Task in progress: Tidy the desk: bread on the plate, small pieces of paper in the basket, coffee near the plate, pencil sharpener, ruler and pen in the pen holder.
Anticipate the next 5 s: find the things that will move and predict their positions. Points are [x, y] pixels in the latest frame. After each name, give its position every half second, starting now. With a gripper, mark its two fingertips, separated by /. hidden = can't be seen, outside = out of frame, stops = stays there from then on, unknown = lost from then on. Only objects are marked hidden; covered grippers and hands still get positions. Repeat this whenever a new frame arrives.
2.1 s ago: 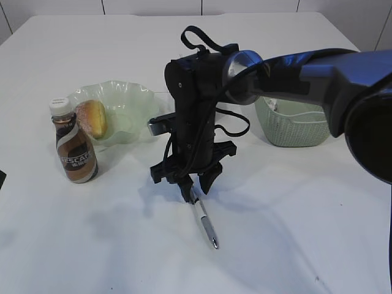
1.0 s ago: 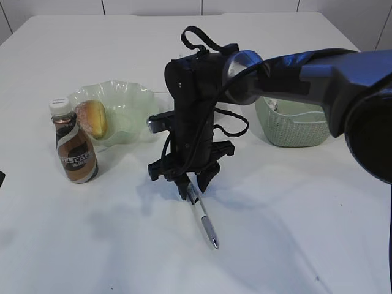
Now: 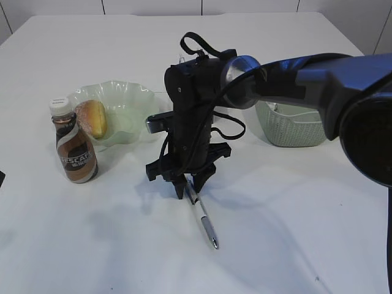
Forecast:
white and grey pen: [203, 215] [194, 181] [184, 147] [176, 101] [188, 29] [188, 14] [190, 33] [193, 53] [191, 76] [193, 82] [195, 87]
robot's left gripper: outside outside outside outside outside outside outside outside/[1, 169] outside/[1, 169] outside/[1, 169] outside/[0, 172]
robot's right gripper: [179, 193]/[195, 188] [184, 192]/[191, 190] [182, 178]/[188, 177] [160, 75]/[167, 74] outside outside outside [191, 21]/[195, 20] [185, 30]/[202, 28] [185, 13]/[206, 11] outside

